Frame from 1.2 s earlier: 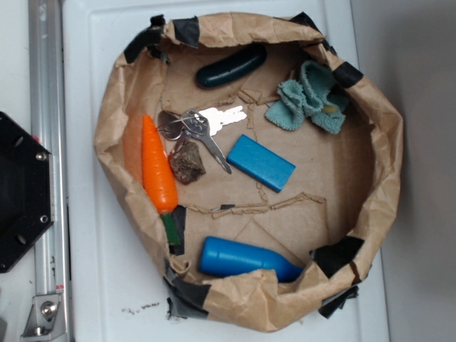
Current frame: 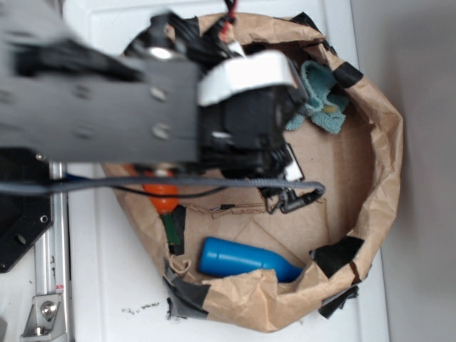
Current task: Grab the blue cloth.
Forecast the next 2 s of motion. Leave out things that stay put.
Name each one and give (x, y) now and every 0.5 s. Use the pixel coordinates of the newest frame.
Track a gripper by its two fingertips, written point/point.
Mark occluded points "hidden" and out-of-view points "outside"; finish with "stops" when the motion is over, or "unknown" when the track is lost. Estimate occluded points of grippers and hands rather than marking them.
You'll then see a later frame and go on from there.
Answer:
robot's right gripper: (246, 102)/(279, 178) (270, 124)/(288, 187) (278, 86)/(299, 150) (308, 93)/(326, 154) (315, 101)/(326, 143)

